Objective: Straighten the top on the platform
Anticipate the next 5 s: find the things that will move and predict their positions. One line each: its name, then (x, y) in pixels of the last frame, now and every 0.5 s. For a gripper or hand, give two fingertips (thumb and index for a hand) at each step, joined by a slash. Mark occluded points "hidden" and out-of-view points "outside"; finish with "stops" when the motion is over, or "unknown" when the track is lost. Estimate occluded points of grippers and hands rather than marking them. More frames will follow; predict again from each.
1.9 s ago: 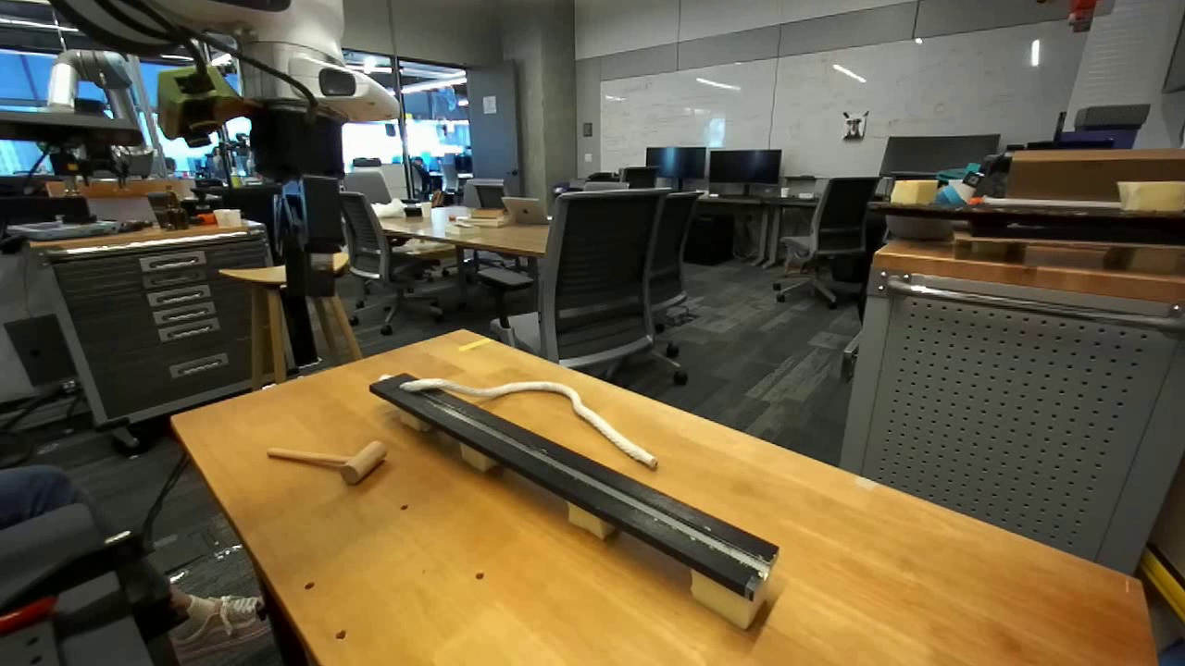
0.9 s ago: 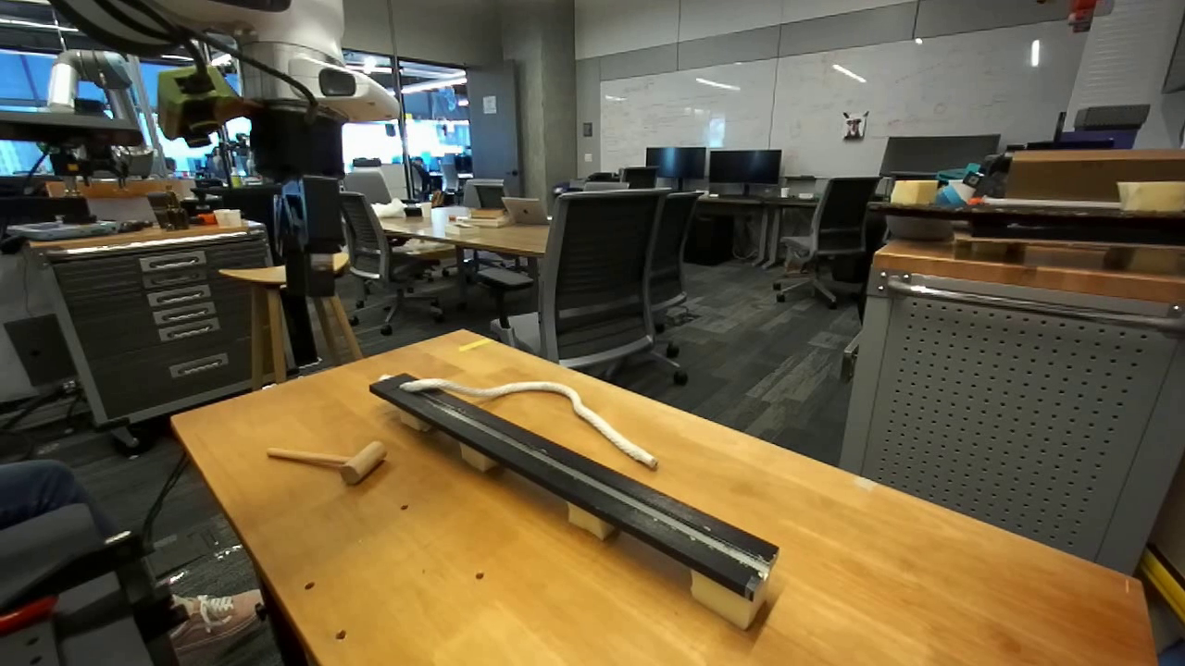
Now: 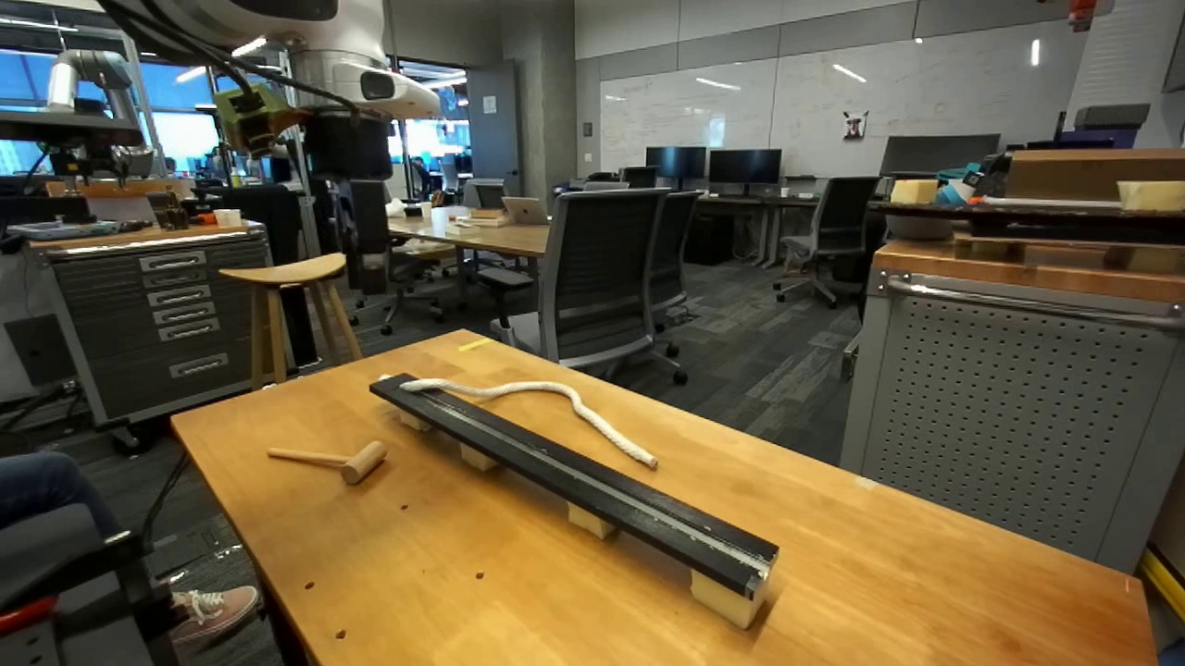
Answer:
white VR controller: hidden (4, 294) (36, 280) (71, 266) (101, 275) (121, 303) (116, 325) (99, 305) (82, 285) (75, 295) (72, 317)
human hand: outside (9, 303)/(32, 298) (41, 290)/(70, 286) (75, 277)/(112, 273) (103, 285)/(142, 282) (119, 313)/(157, 311) (113, 336)/(154, 334) (98, 315)/(140, 310) (84, 294)/(126, 286) (77, 304)/(116, 295) (73, 326)/(107, 317)
gripper: (377, 293)/(362, 289) (458, 292)/(439, 290) (508, 265)/(479, 267) (553, 214)/(516, 223) (604, 226)/(566, 234) (640, 256)/(605, 263) (642, 305)/(619, 304) (626, 341)/(609, 335) (624, 339)/(608, 332) (618, 365)/(612, 354) (621, 413)/(632, 396)

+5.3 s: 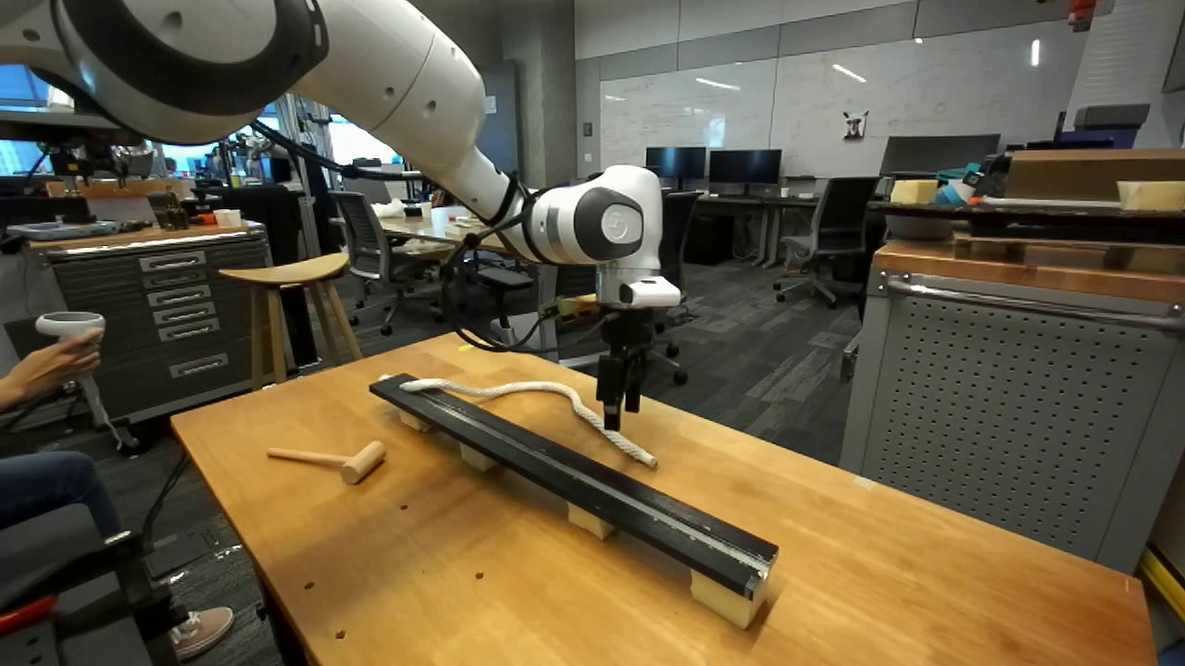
white VR controller: (70, 331) (86, 346) (106, 346) (99, 353) (98, 352) (90, 346) (72, 298) (59, 273) (33, 266) (15, 246) (7, 242)
human hand: (70, 340)/(102, 331) (88, 355)/(118, 348) (106, 355)/(135, 348) (100, 364)/(132, 356) (100, 363)/(130, 355) (92, 356)/(121, 348) (76, 309)/(111, 300) (63, 281)/(102, 273) (41, 272)/(78, 265) (16, 253)/(45, 245) (3, 255)/(23, 253)
gripper: (614, 430)/(632, 413) (613, 442)/(634, 423) (622, 451)/(643, 430) (629, 456)/(649, 435) (631, 459)/(643, 446) (637, 456)/(639, 453) (636, 448)/(638, 446) (640, 404)/(642, 403) (656, 381)/(658, 380) (652, 367)/(654, 367) (644, 354)/(646, 354)

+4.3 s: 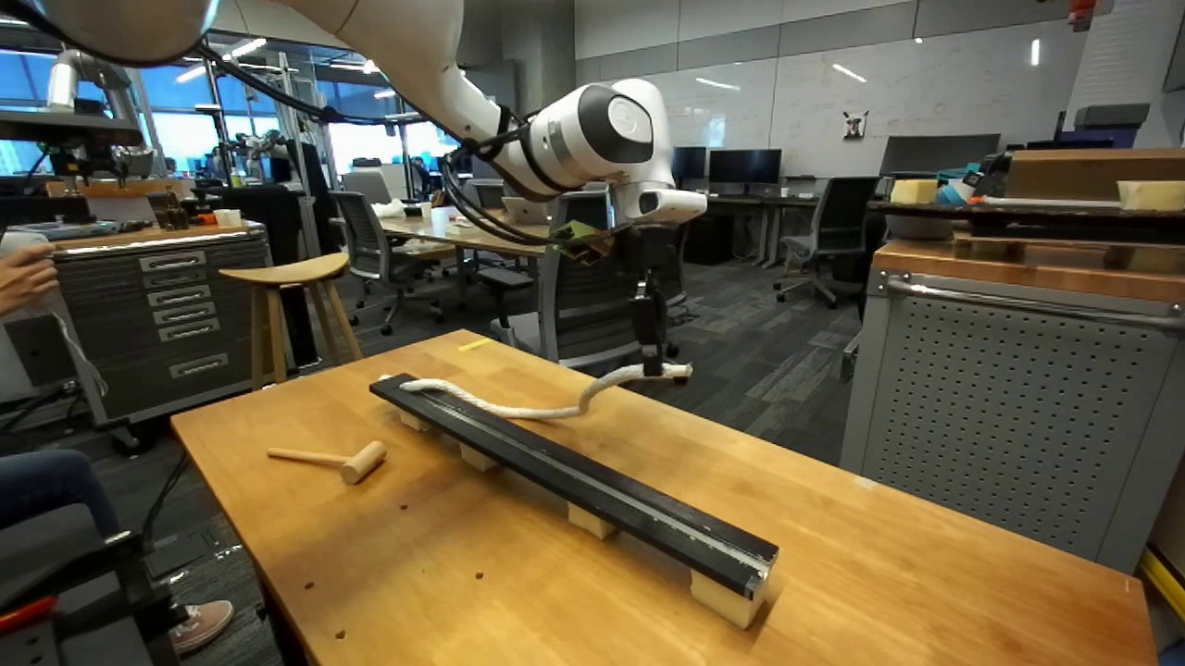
white rope: (552, 407) (556, 405) (556, 405) (533, 400) (512, 394) (503, 390) (509, 382) (518, 370) (529, 383) (539, 409) (546, 437)
human hand: (22, 253)/(54, 246) (5, 252)/(28, 246) (0, 261)/(11, 268) outside outside outside outside outside outside (0, 288)/(11, 296) (1, 314)/(16, 319)
gripper: (656, 375)/(657, 375) (646, 353)/(648, 354) (643, 361)/(646, 361) (610, 366)/(613, 366) (541, 349)/(544, 349) (529, 347)/(531, 347) (549, 331)/(552, 332) (578, 302)/(582, 303) (597, 324)/(601, 325) (618, 383)/(622, 383) (647, 422)/(651, 421)

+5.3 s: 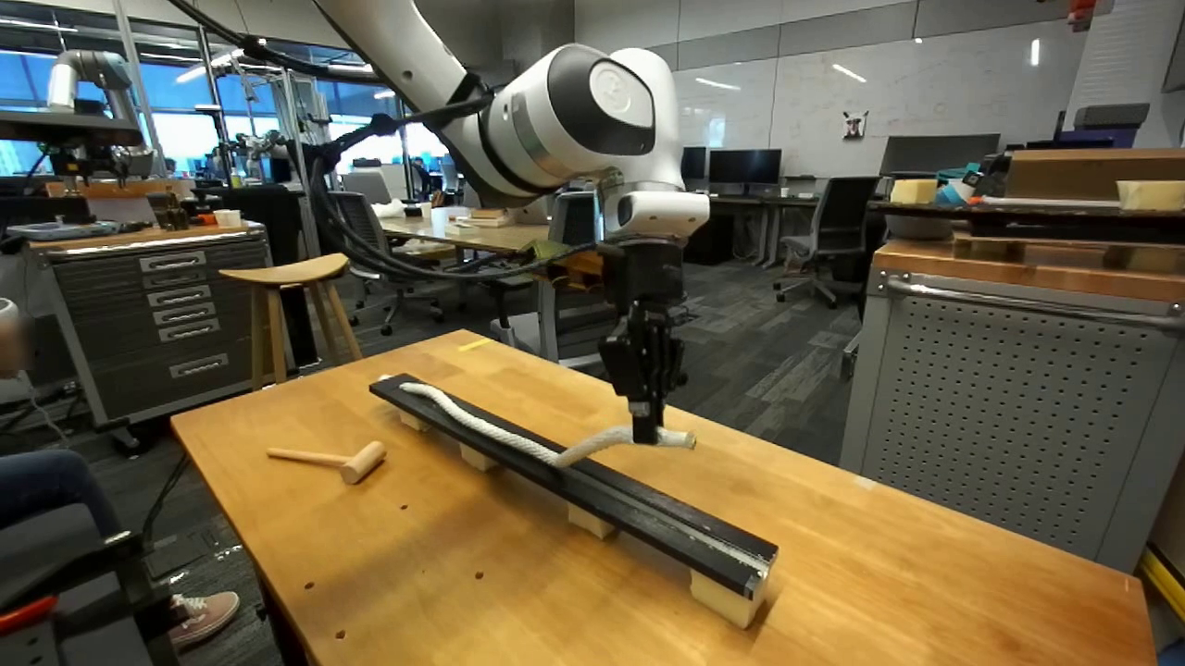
white rope: (550, 451) (554, 457) (561, 464) (564, 470) (566, 473) stops
white VR controller: (4, 318) hidden hidden (9, 374) (15, 375) (19, 383) (19, 386) (15, 385) (11, 377) (7, 326) hidden
human hand: (2, 327)/(18, 331) (0, 373)/(11, 381) (1, 386)/(13, 389) (5, 388)/(24, 381) (11, 390)/(35, 380) (16, 399)/(43, 387) (17, 402)/(43, 390) (13, 400)/(36, 389) (9, 394)/(30, 383) (7, 340)/(28, 333) outside
gripper: (650, 443)/(654, 441) (659, 479)/(664, 477) (682, 511)/(687, 508) (695, 552)/(700, 548) (702, 551)/(707, 547) (709, 544)/(715, 540) (720, 546)/(725, 542) (722, 547)/(732, 539) (744, 563)/(781, 527) (747, 545)/(789, 499) (725, 456)/(742, 422)

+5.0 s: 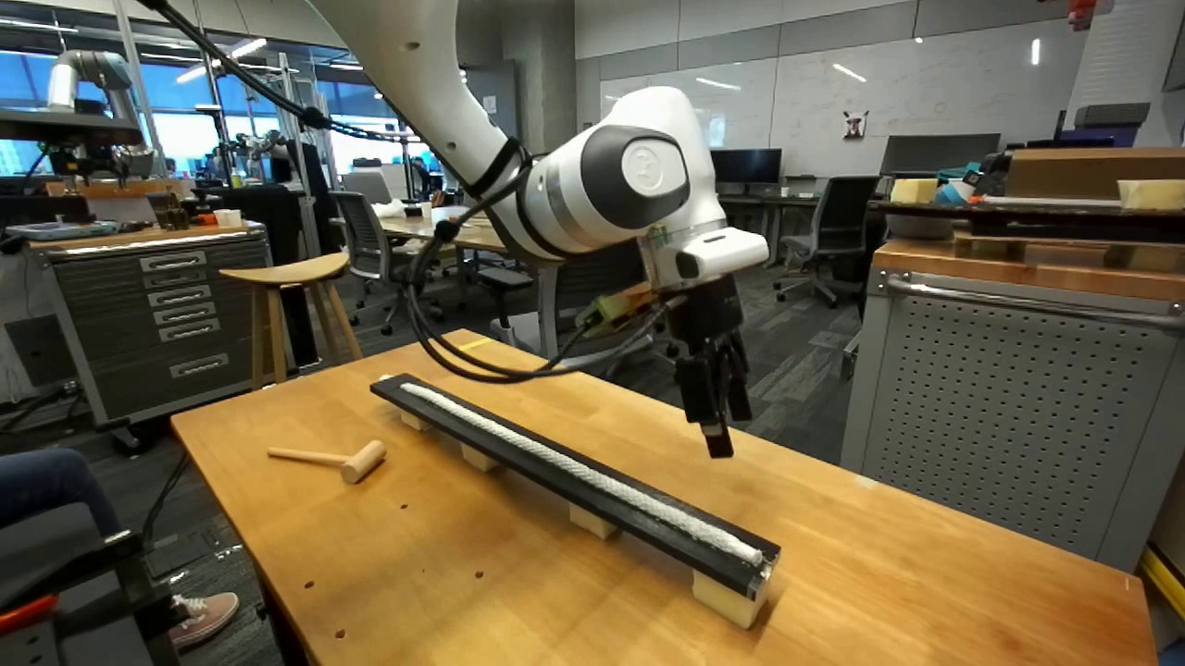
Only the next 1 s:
gripper: (725, 456)/(742, 422) (681, 391)/(682, 376) (640, 376)/(625, 367)

